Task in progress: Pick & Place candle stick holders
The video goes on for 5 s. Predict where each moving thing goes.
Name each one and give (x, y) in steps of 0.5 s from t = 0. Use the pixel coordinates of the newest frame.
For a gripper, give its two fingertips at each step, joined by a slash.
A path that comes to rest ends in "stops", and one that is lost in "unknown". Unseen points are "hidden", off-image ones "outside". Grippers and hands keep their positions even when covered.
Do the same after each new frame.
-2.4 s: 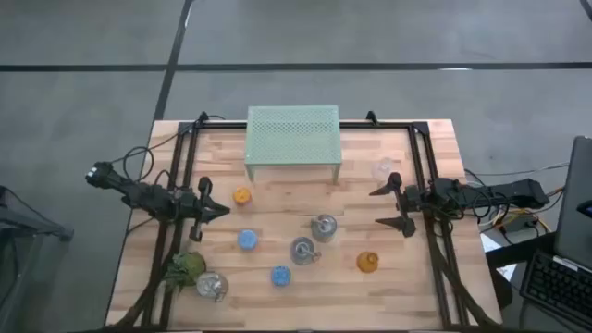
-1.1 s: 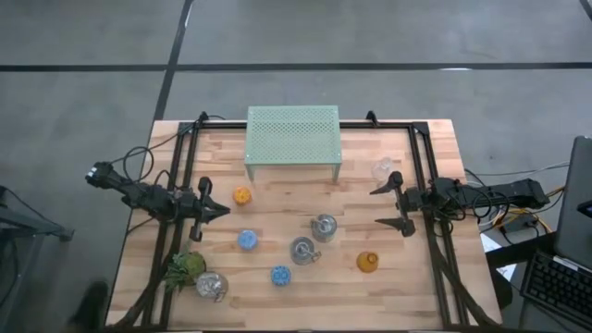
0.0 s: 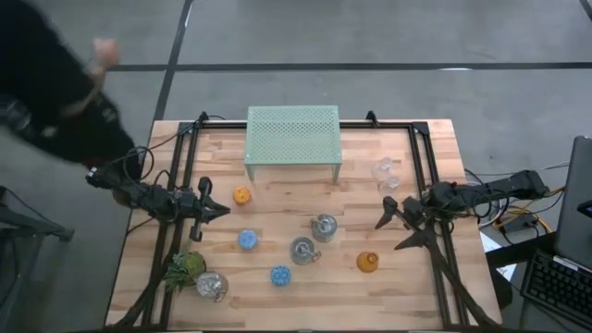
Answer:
black rolling chair: hidden (485, 2) (453, 11) (419, 25) (365, 43) (284, 54) (205, 72) (138, 105) (91, 175) (67, 254) hidden
robot's right gripper: (394, 249)/(376, 230) (395, 261)/(378, 244) (386, 261)/(373, 241) (381, 265)/(370, 244) (374, 268)/(364, 247) (364, 277)/(355, 257) (365, 273)/(359, 261) (369, 276)/(362, 264) (372, 276)/(363, 260) (373, 271)/(365, 257) (369, 266)/(365, 259)

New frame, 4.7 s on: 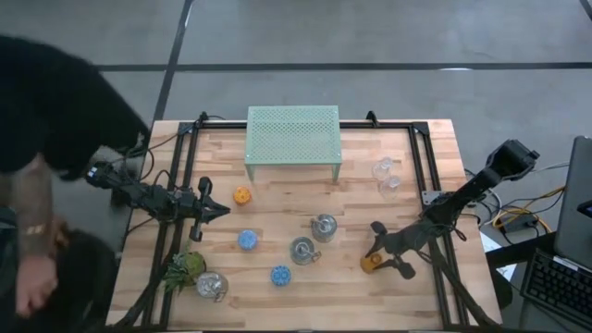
amber glass candlestick holder: (371, 263) (364, 259) (352, 223) (338, 166) (325, 117) (320, 111) stops
robot's right gripper: (372, 269)/(366, 259) (365, 265)/(361, 258) (344, 232)/(342, 224) (329, 155)/(330, 147) (317, 112)/(320, 107) (313, 107)/(316, 101) (313, 111)/(315, 104) (315, 110)/(319, 100) (328, 114)/(333, 99) (351, 141)/(356, 126) (371, 168)/(380, 155)

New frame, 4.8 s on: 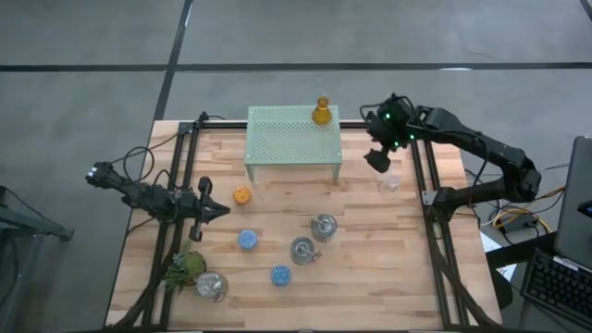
clear glass candlestick holder: (389, 187) (389, 187) (389, 187) hidden hidden hidden (365, 194) (362, 188) (355, 167) (333, 149) (326, 135)
robot's right gripper: (364, 158)/(371, 143) (385, 179)/(396, 167) (390, 192)/(402, 180) (383, 191)/(396, 181) (377, 193)/(385, 186) (367, 191)/(372, 186) (360, 194)/(363, 189) (354, 189)/(357, 183) (347, 165)/(350, 158) (324, 146)/(327, 139) (319, 133)/(322, 127)

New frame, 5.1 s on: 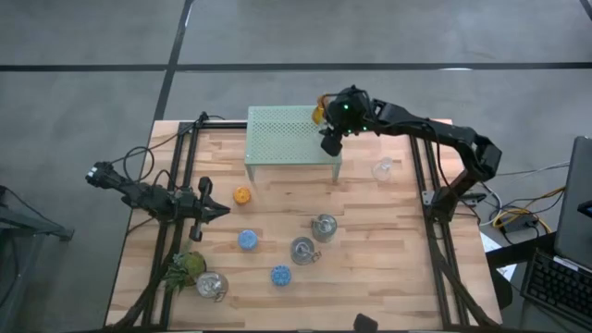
robot's right gripper: (319, 132)/(322, 126) (317, 130)/(320, 124) (317, 129)/(321, 121) (315, 130)/(320, 120) (315, 130)/(321, 116) (329, 134)/(336, 116) (358, 163)/(367, 147) (374, 174)/(388, 164) (367, 174)/(380, 164) (366, 179)/(377, 168) (373, 178)/(387, 169)

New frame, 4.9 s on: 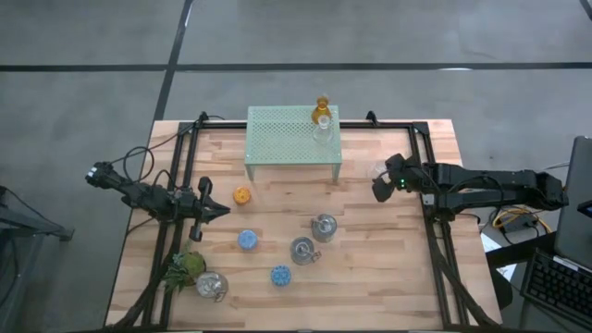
clear glass candlestick holder: (378, 171) (377, 172) (375, 172) (373, 172) (371, 173) (369, 174) (365, 172) (361, 168) (346, 164) (327, 159) (323, 150)
robot's right gripper: (372, 180)/(385, 171) (370, 174)/(385, 165) (367, 172)/(381, 162) (368, 174)/(379, 167) (366, 170)/(371, 166) (365, 171)/(369, 167) (361, 171)/(364, 167) (356, 168)/(360, 163) (342, 163)/(345, 157) (321, 157)/(324, 151) (319, 147)/(322, 141)

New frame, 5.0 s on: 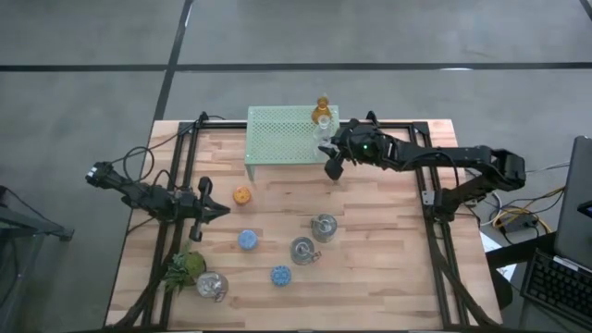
robot's right gripper: (319, 147)/(322, 141) (319, 144)/(322, 138) (318, 144)/(322, 138) (317, 145)/(322, 138) (319, 146)/(326, 133) (332, 196)/(331, 178) (340, 225)/(337, 203) (337, 234)/(333, 212) (325, 244)/(320, 222) (317, 247)/(312, 226) (316, 245)/(312, 225)

